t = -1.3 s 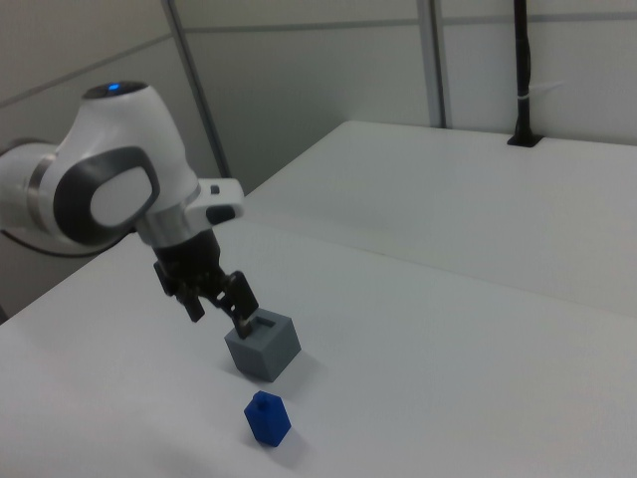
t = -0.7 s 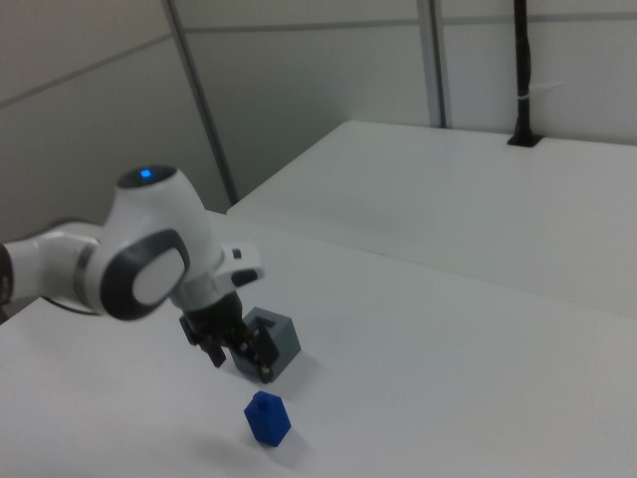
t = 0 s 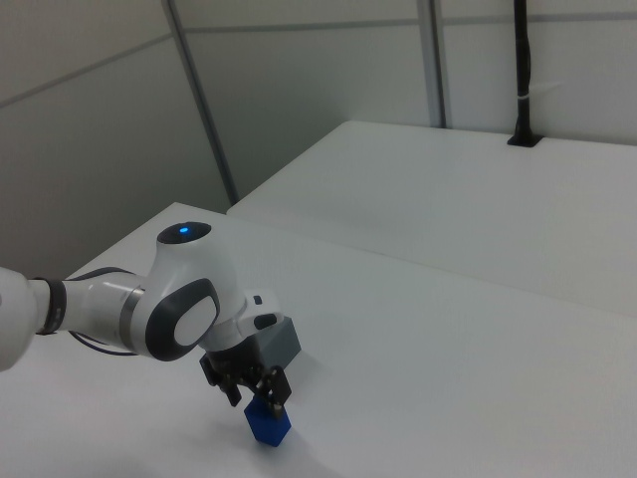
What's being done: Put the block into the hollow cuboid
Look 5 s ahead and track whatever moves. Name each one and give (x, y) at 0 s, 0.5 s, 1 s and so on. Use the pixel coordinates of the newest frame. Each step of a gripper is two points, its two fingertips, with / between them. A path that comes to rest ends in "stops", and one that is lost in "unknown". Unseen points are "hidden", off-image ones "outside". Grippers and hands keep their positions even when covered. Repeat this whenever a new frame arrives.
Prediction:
blue block: (268, 419) (264, 387) (260, 356) (256, 324) (254, 309) (254, 309) (254, 314) (256, 318) stops
gripper: (279, 414)/(238, 402) (277, 413)/(254, 405) (273, 335)/(252, 327) (265, 318)/(244, 312) (264, 304)/(244, 298) (257, 307)/(238, 300) (259, 310)/(241, 303) (265, 316)/(246, 309) (276, 304)/(242, 291) (295, 289)/(258, 271) (294, 275)/(255, 256)

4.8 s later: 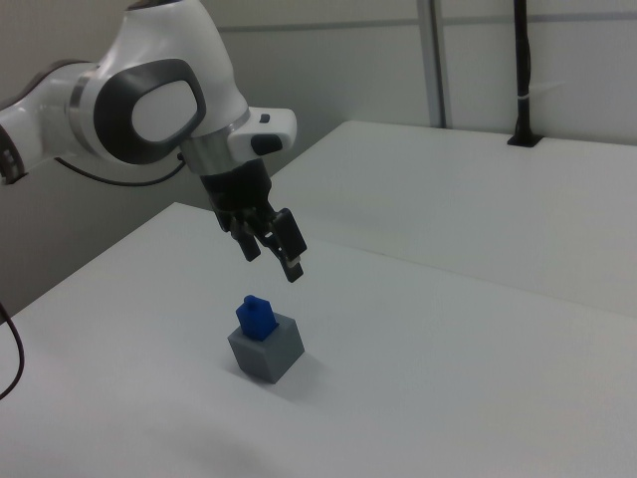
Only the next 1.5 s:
gripper: (296, 277)/(257, 258) (285, 267)/(246, 247) stops

